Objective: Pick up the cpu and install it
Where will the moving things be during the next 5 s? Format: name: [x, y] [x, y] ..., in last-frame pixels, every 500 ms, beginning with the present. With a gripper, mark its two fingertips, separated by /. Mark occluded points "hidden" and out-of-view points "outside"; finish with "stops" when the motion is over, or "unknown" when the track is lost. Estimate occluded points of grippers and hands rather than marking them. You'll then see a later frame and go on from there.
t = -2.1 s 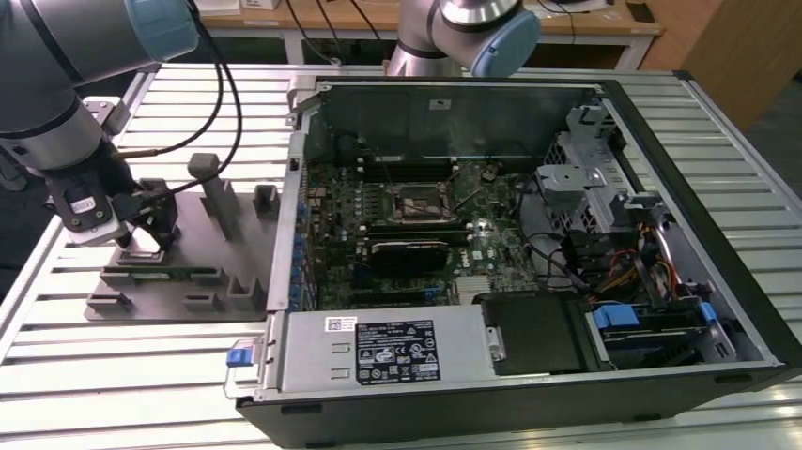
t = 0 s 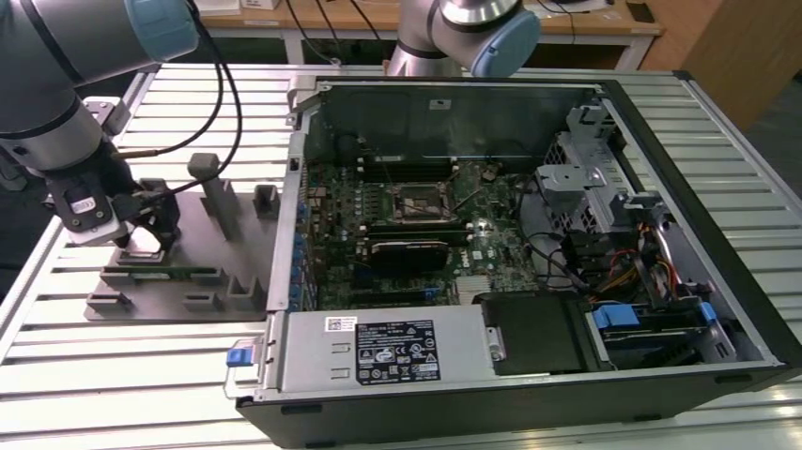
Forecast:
silver square CPU: [143, 245] [142, 245] [142, 244] [142, 244] [141, 243] [141, 242] [138, 238] [134, 232] [129, 226] [125, 220] [119, 214]
gripper: [175, 245]/[136, 244] [174, 245]/[135, 244] [174, 244]/[134, 243] [174, 244]/[134, 243] [171, 244]/[138, 244] [170, 244]/[138, 243] [168, 241]/[135, 240] [165, 236]/[132, 235] [161, 231]/[127, 230] [157, 225]/[122, 224] [153, 219]/[117, 218]

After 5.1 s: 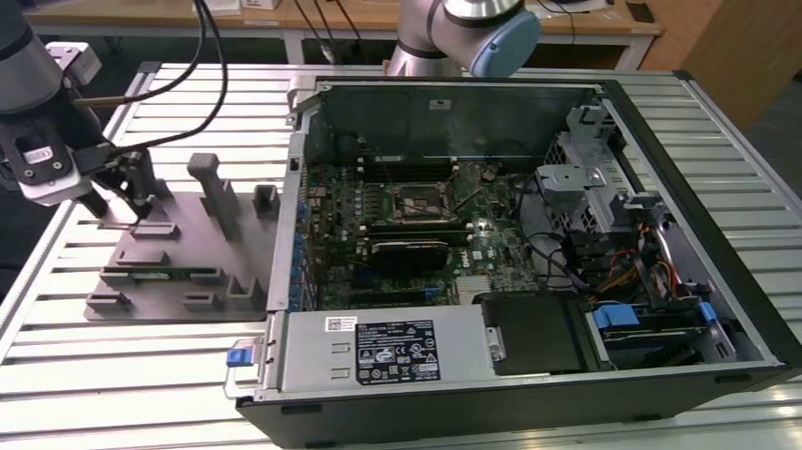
silver square CPU: [118, 212] [112, 204] [106, 196] [99, 186] [91, 176] [83, 166] [74, 156] [66, 145] [59, 133] [51, 123] [45, 115]
gripper: [152, 217]/[116, 216] [147, 210]/[111, 209] [142, 202]/[104, 201] [136, 193]/[98, 192] [130, 183]/[91, 182] [124, 174]/[84, 173] [117, 164]/[76, 163] [111, 153]/[68, 152] [104, 143]/[61, 142] [97, 132]/[53, 131] [93, 125]/[48, 124]

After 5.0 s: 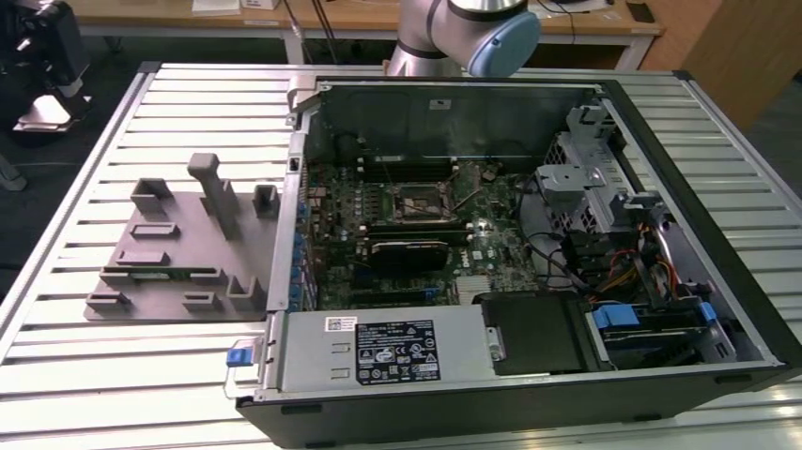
silver square CPU: [45, 115] [44, 113] [44, 111] [49, 111] [56, 111] [63, 111] [70, 111] [77, 111] [86, 111] [93, 111] [103, 111]
gripper: [93, 125]/[48, 124] [92, 123]/[46, 122] [92, 122]/[47, 121] [97, 122]/[51, 121] [102, 122]/[57, 121] [110, 122]/[64, 121] [117, 122]/[72, 122] [123, 122]/[78, 122] [130, 122]/[85, 122] [138, 122]/[93, 122] [146, 123]/[101, 122]

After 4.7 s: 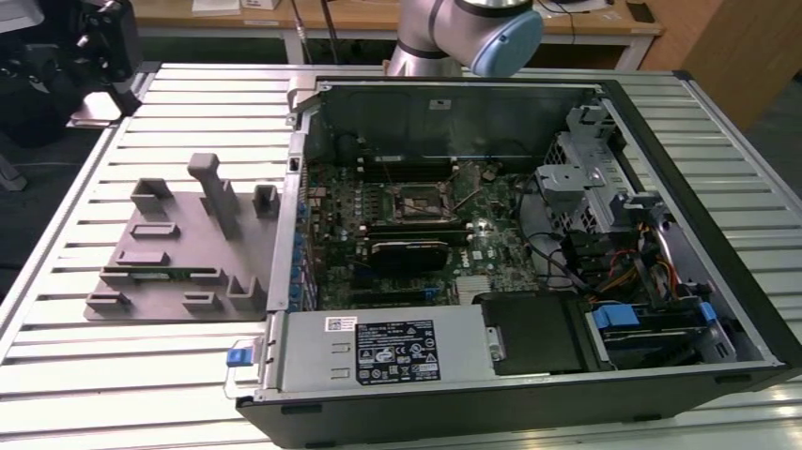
silver square CPU: [96, 111] [107, 111] [117, 111] [129, 111] [143, 111] [158, 110] [172, 110] [187, 110] [201, 110] [217, 110] [232, 110]
gripper: [141, 122]/[96, 122] [149, 122]/[104, 122] [159, 123]/[115, 122] [170, 123]/[126, 122] [183, 123]/[138, 122] [198, 123]/[153, 122] [211, 123]/[167, 122] [225, 123]/[181, 122] [238, 123]/[194, 122] [252, 123]/[209, 122] [268, 123]/[224, 122]

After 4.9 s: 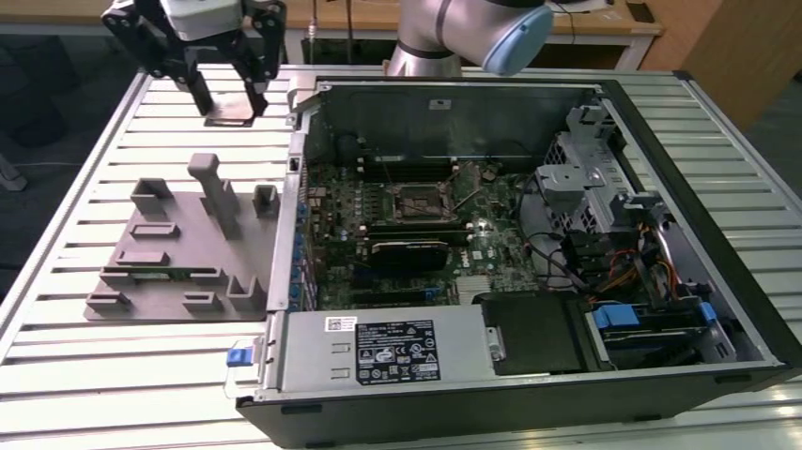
silver square CPU: [229, 110] [244, 110] [259, 110] [274, 110] [291, 110] [308, 110] [325, 110] [338, 112] [352, 113] [366, 115] [379, 117]
gripper: [265, 123]/[221, 122] [279, 123]/[235, 122] [293, 123]/[249, 122] [307, 124]/[263, 123] [322, 124]/[279, 123] [338, 124]/[295, 123] [353, 125]/[310, 124] [367, 126]/[325, 124] [381, 127]/[339, 126] [392, 129]/[351, 128] [403, 131]/[362, 130]

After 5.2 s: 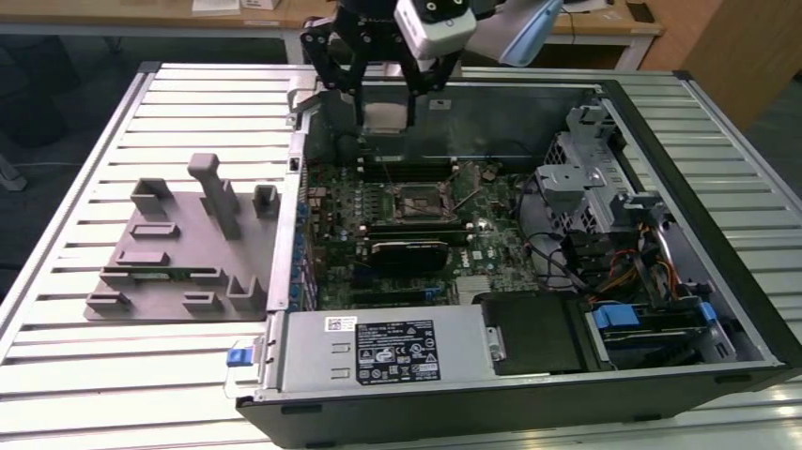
silver square CPU: [385, 117] [395, 122] [403, 126] [409, 130] [412, 136] [415, 143] [416, 148] [417, 154] [418, 159] [420, 164] [422, 168]
gripper: [407, 132]/[366, 131] [417, 135]/[376, 134] [424, 139]/[384, 138] [429, 144]/[389, 143] [431, 149]/[392, 148] [433, 154]/[394, 153] [434, 159]/[396, 158] [434, 164]/[397, 163] [435, 170]/[398, 169] [436, 174]/[400, 174] [438, 179]/[402, 178]

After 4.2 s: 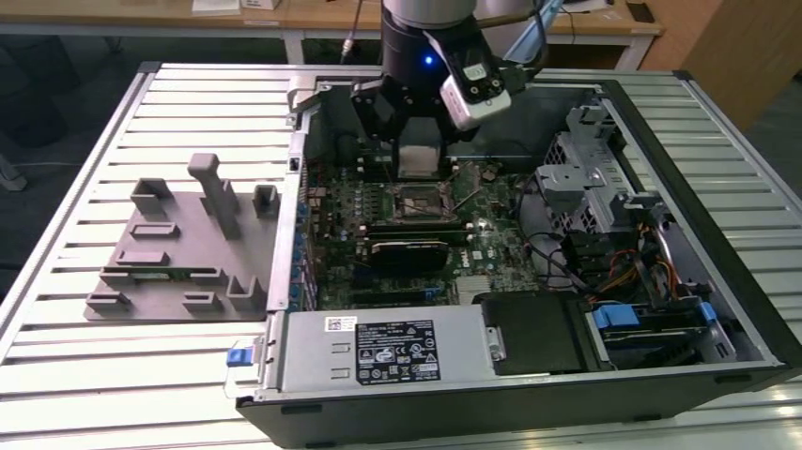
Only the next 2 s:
silver square CPU: [419, 161] [421, 166] [423, 170] [425, 174] [427, 177]
gripper: [435, 172]/[398, 171] [437, 176]/[400, 175] [439, 180]/[403, 179] [441, 184]/[405, 183] [442, 188]/[408, 187]

